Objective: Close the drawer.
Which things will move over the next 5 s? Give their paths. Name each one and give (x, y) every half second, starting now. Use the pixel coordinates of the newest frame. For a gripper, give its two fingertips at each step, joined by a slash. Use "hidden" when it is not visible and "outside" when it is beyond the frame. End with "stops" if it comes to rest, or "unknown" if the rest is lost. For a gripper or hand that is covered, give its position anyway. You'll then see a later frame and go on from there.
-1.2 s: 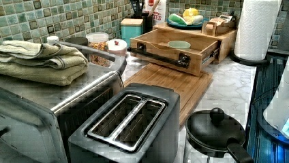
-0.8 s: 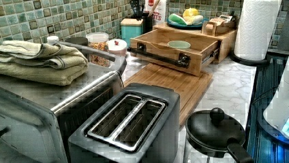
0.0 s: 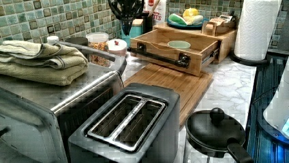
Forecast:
wooden drawer with black handle: (175, 50) (175, 50) (175, 50) (175, 50) (175, 50) (178, 48) (185, 43) (191, 40) (193, 38) stops
black robot gripper: (126, 35)/(128, 35) (128, 50)/(129, 50) (131, 58)/(133, 58) (135, 66)/(137, 66) (140, 66)/(142, 67) (150, 60)/(152, 61) (160, 53)/(163, 54) (168, 49)/(170, 50) (172, 47)/(173, 48) stops

